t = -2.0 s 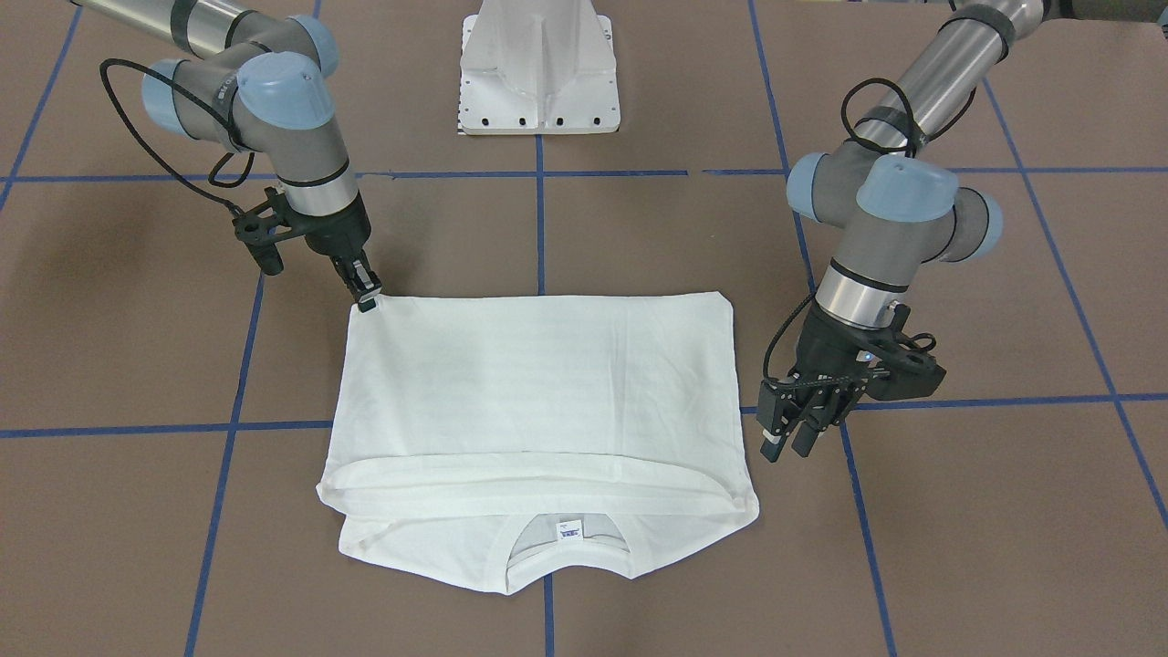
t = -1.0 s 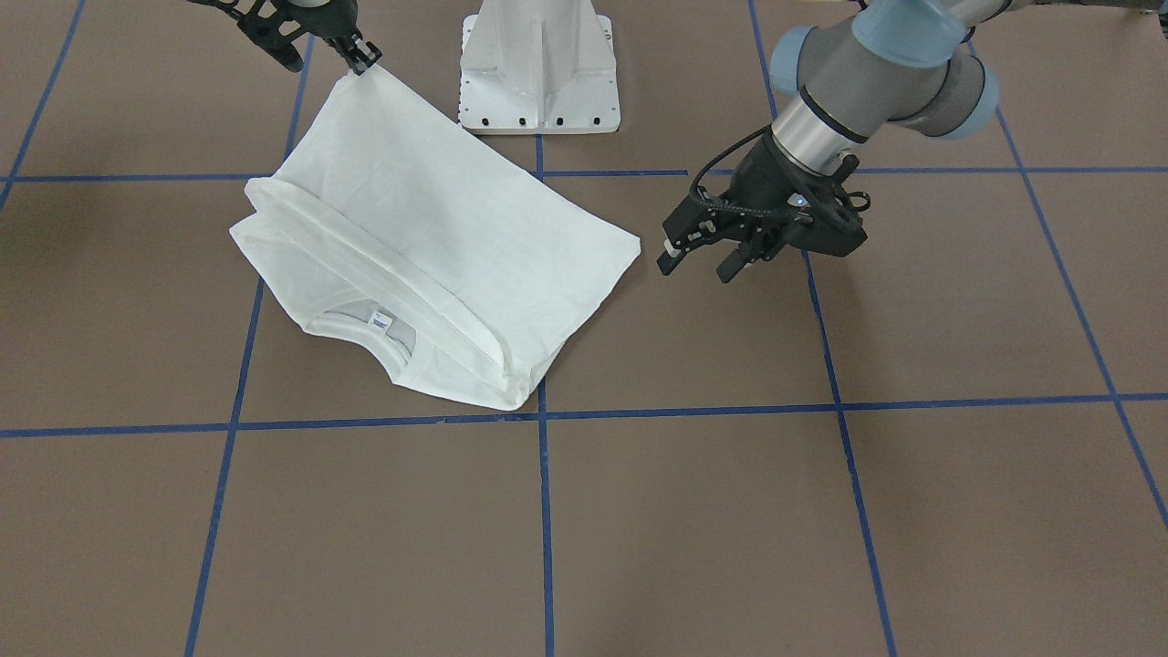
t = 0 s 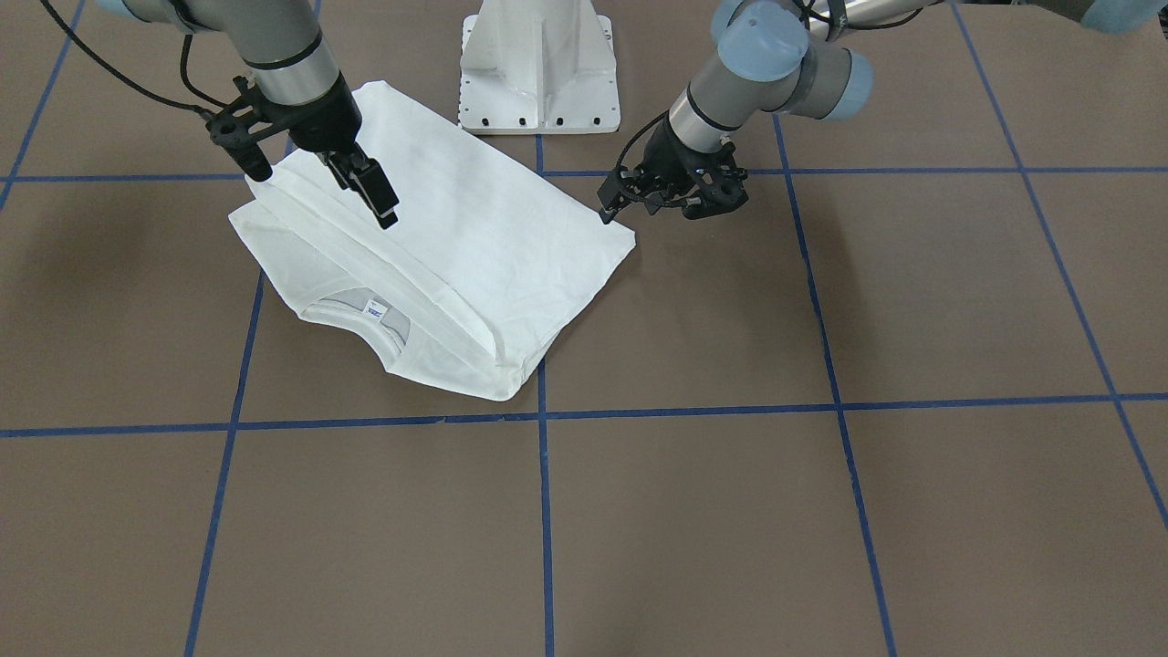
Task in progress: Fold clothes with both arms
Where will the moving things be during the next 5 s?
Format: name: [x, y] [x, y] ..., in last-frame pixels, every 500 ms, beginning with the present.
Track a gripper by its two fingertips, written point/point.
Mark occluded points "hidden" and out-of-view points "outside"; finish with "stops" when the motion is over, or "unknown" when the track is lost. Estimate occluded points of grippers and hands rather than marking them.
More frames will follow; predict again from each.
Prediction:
white T-shirt: [431, 250] [431, 250] [441, 265] [474, 314] [506, 362] [510, 369] [515, 376] stops
robot's left gripper: [642, 217]/[600, 225] [630, 225]/[596, 233] [625, 250]/[622, 251] [654, 331]/[654, 331] [648, 486]/[648, 486] [656, 525]/[623, 532] [707, 481]/[666, 485] [726, 470]/[684, 474] stops
robot's right gripper: [383, 243]/[343, 208] [354, 291]/[308, 257] [348, 299]/[303, 264] [348, 301]/[302, 265] [355, 299]/[309, 263] [393, 285]/[345, 257] [453, 245]/[397, 229] [487, 220]/[428, 216] [482, 215]/[424, 217] [444, 228]/[385, 232] [396, 222]/[334, 227]

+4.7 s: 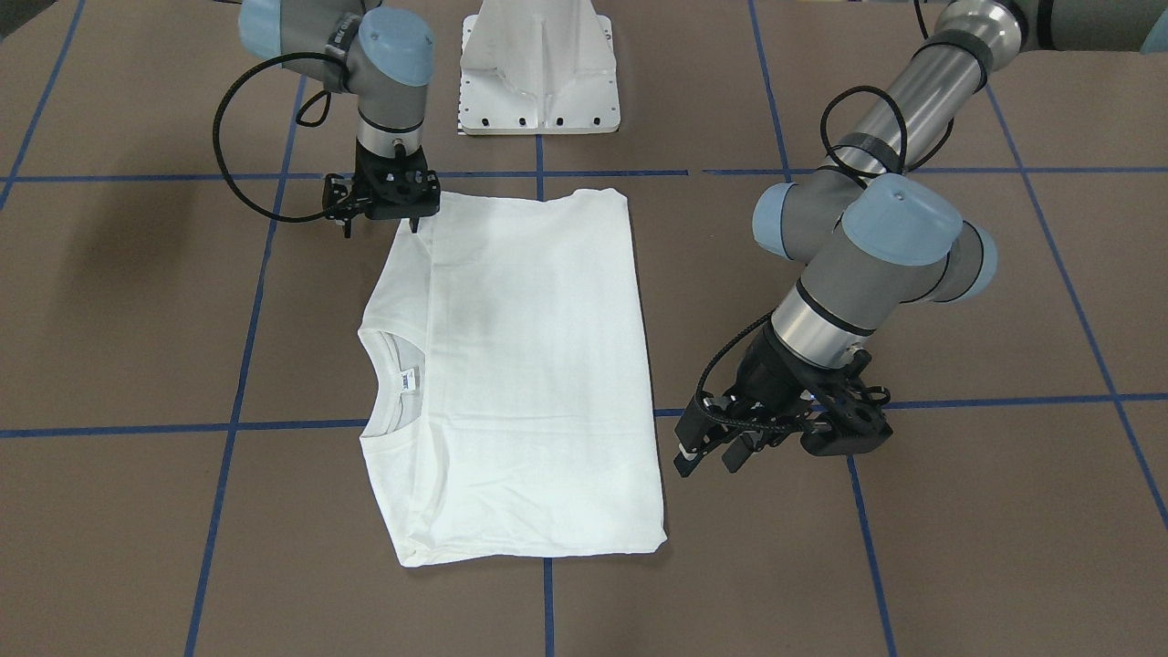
robot's left gripper: [726, 468]/[681, 471] [727, 465]/[681, 468] [728, 463]/[683, 466] [729, 461]/[685, 464] [733, 457]/[688, 459] [733, 456]/[688, 458] [734, 456]/[689, 458] [733, 452]/[688, 454] [732, 449]/[687, 451] [676, 377]/[638, 381] [639, 259]/[607, 267]
robot's right gripper: [417, 229]/[357, 234] [405, 220]/[342, 222] [447, 221]/[391, 204] [458, 219]/[423, 189] [456, 223]/[430, 190] [457, 227]/[432, 197] [457, 230]/[433, 201] [451, 231]/[435, 211] [443, 222]/[442, 221] [443, 218]/[442, 217] [446, 208]/[445, 207]

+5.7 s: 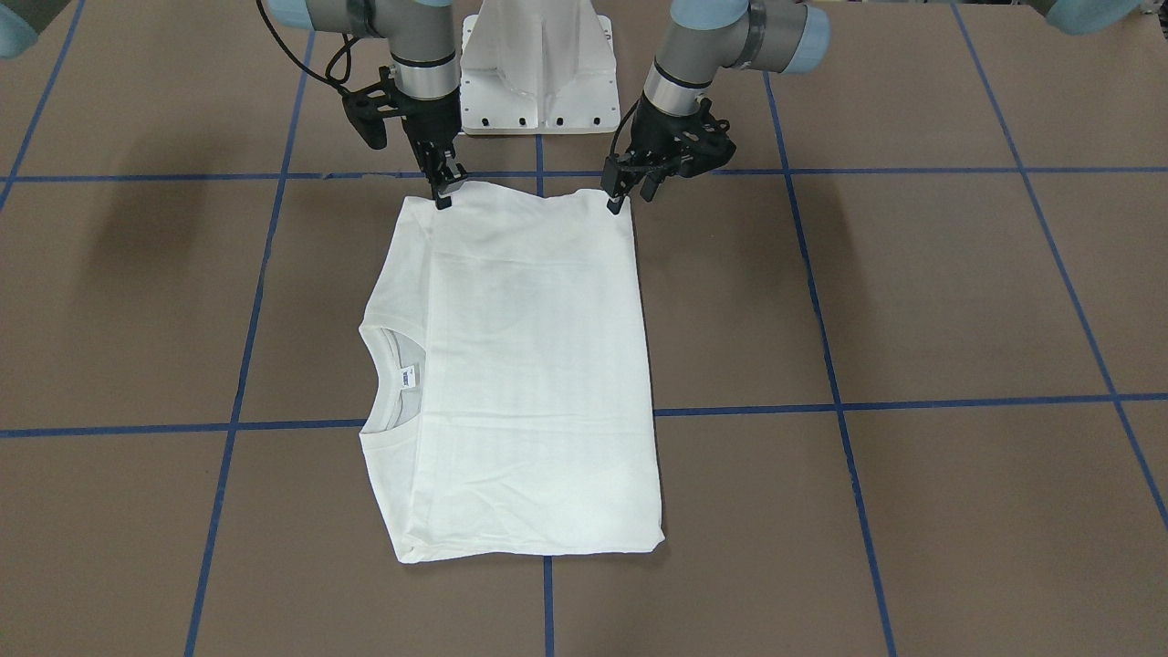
white T-shirt: [516, 378] [515, 375] [513, 371] [513, 368] [508, 349] [501, 320] [495, 313] [491, 349] [489, 375] [487, 392] [485, 400]
robot's left gripper: [643, 202]/[612, 213] [636, 201]/[608, 212] [629, 200]/[603, 209] [615, 203]/[608, 205] [608, 188]/[607, 188] [604, 147]/[602, 147] [598, 151]/[596, 151] [600, 269]/[598, 269] [602, 367]/[599, 367] [658, 474]/[639, 478] [693, 478]/[649, 485]
robot's right gripper: [444, 207]/[443, 206] [442, 202]/[441, 201] [440, 197]/[439, 196] [440, 195]/[439, 194] [442, 189]/[441, 187] [444, 140]/[442, 139] [418, 144]/[417, 142] [394, 238]/[393, 236] [400, 359]/[398, 357] [386, 480]/[368, 467] [319, 536]/[255, 501]

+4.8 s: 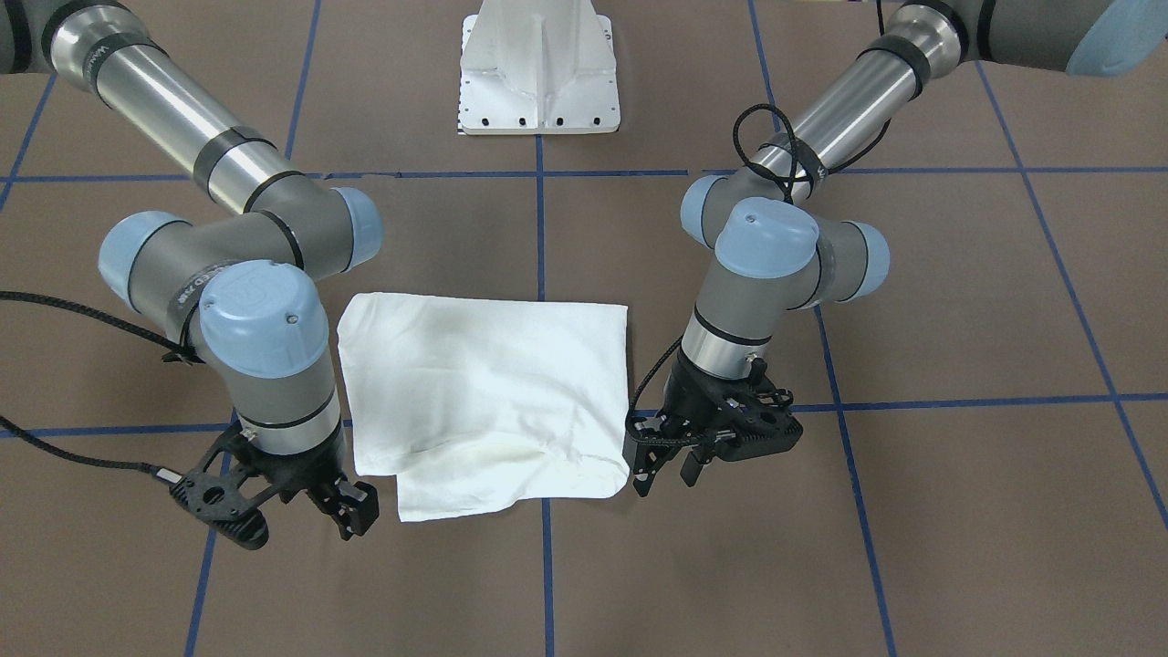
robot's left gripper: [685, 483]/[642, 491] [752, 448]/[707, 444] [967, 395]/[913, 378] outside/[1148, 290] outside outside outside outside stops
robot's right gripper: [357, 525]/[307, 495] [212, 527]/[139, 500] outside outside outside outside outside stops

